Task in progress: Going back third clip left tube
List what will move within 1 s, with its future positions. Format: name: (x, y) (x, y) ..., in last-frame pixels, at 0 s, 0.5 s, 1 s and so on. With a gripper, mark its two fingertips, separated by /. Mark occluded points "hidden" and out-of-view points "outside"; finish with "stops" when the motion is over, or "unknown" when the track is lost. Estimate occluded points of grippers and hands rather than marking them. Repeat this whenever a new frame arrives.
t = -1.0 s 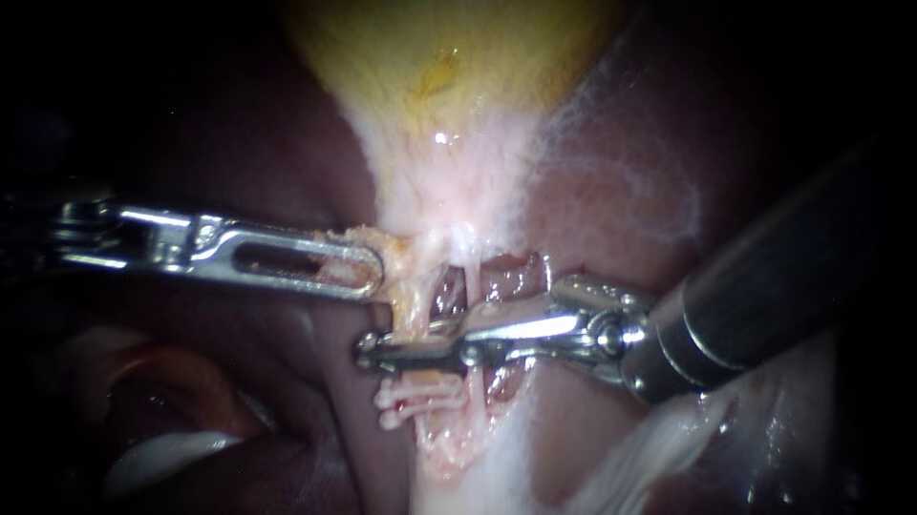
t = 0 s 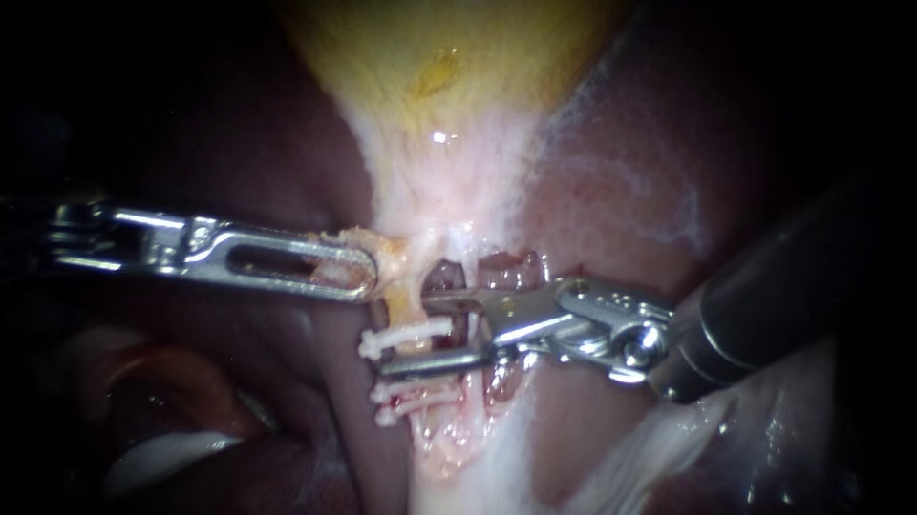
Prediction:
right gripper: (421, 296)/(383, 370) (467, 281)/(459, 360) (552, 252)/(555, 339)

